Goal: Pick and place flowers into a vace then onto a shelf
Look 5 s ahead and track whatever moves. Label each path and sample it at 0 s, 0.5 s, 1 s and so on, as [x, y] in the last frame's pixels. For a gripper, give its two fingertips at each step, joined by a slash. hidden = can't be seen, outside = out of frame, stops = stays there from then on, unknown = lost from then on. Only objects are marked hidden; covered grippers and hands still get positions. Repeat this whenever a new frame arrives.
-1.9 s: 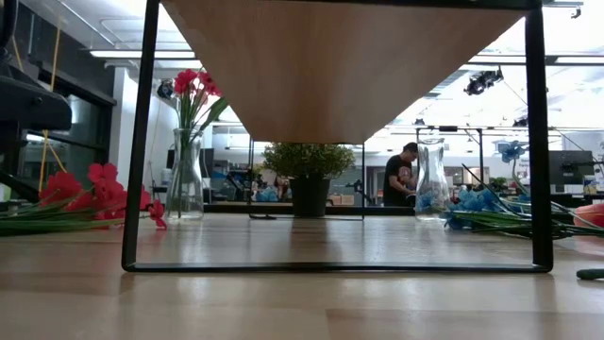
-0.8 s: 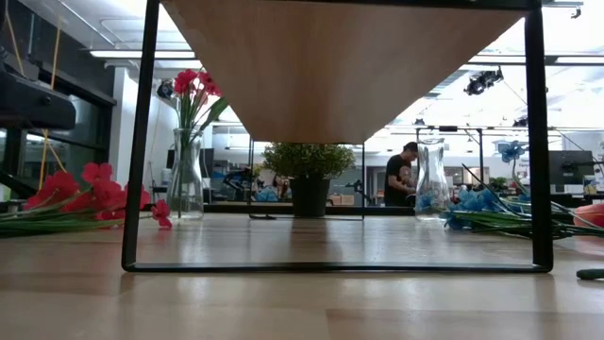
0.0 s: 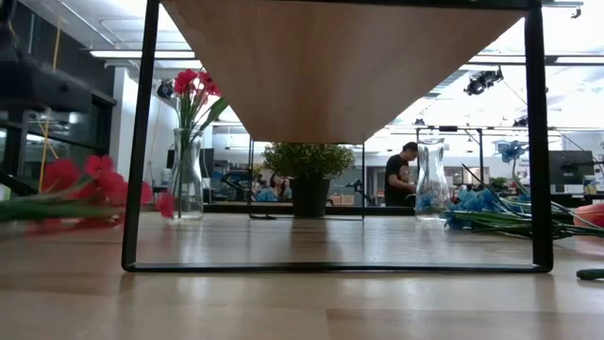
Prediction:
red flower bouquet: [75, 196] [75, 142] [75, 88] [103, 47] [150, 24] hidden hidden hidden hidden hidden hidden

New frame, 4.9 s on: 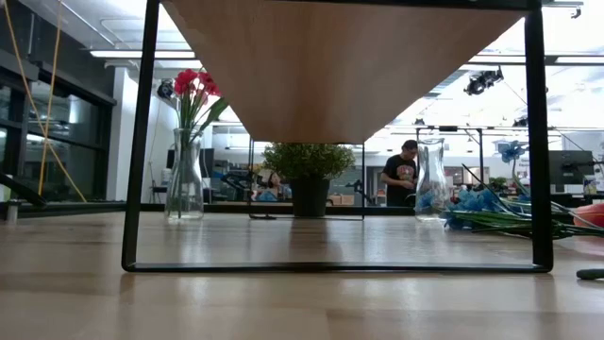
red flower bouquet: hidden hidden [178, 14] [177, 24] [182, 29] [183, 34] [184, 40] [186, 46] [187, 51] [189, 59] [191, 71]
robot's left gripper: outside outside [188, 12]/[189, 11] [184, 39]/[185, 39] [190, 47]/[191, 47] [191, 52]/[192, 52] [190, 63]/[191, 63] [191, 63]/[193, 63] [193, 63]/[195, 63] [198, 71]/[199, 71] [200, 82]/[201, 82]
robot's right gripper: outside outside outside outside outside outside outside outside outside outside/[418, 4] outside/[419, 5]

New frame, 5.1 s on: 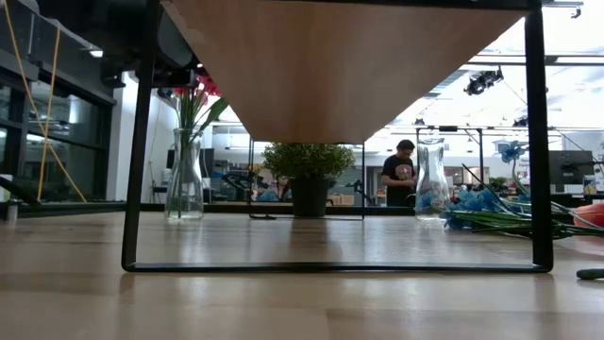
red flower bouquet: [192, 73] [192, 87] [191, 93] [190, 97] [189, 102] [188, 109] stops
robot's left gripper: [200, 83]/[201, 82] [198, 93]/[199, 93] [197, 100]/[204, 99] [197, 100]/[205, 99] [200, 105]/[209, 104] [192, 108]/[207, 108] [181, 78]/[203, 72] [177, 24]/[198, 11] outside outside outside
robot's right gripper: outside/[418, 5] outside/[419, 5] outside/[419, 6] outside/[419, 6] outside/[419, 6] outside/[419, 5] outside/[420, 4] outside/[422, 5] [427, 8]/[428, 15] stops

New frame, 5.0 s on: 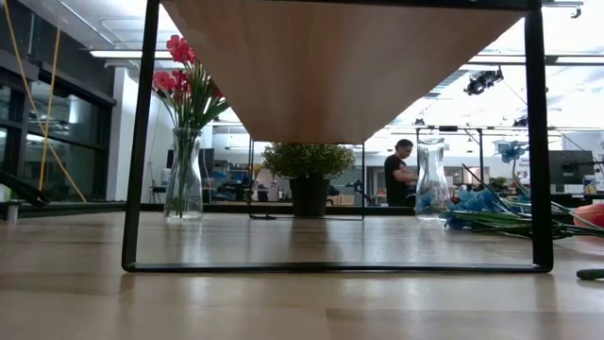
robot's left gripper: outside outside outside outside [104, 9]/outside [103, 19]/outside stops
robot's right gripper: [428, 6]/[426, 12] [428, 8]/[427, 14] [436, 22]/[438, 28] [445, 34]/[451, 42] [450, 35]/[457, 47] [504, 42]/[513, 63] [527, 26]/[542, 51] [553, 29]/[573, 52] [567, 41]/[588, 60] [596, 77]/outside [580, 147]/outside

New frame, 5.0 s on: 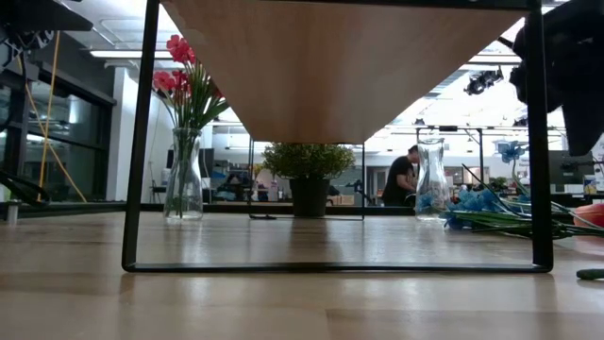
blue flower bouquet: [517, 213] [517, 213] [517, 213] [517, 213] [511, 213] [496, 211] [494, 209] [496, 198] [502, 183] [498, 159] [494, 143]
robot's right gripper: [580, 147]/outside [558, 172]/[595, 197] [571, 226]/outside [570, 239]/outside [583, 246]/outside [590, 249]/[591, 250] [584, 240]/[585, 240] [558, 212]/[558, 213] [582, 168]/[582, 168] [587, 127]/[588, 127] [583, 96]/[583, 97]

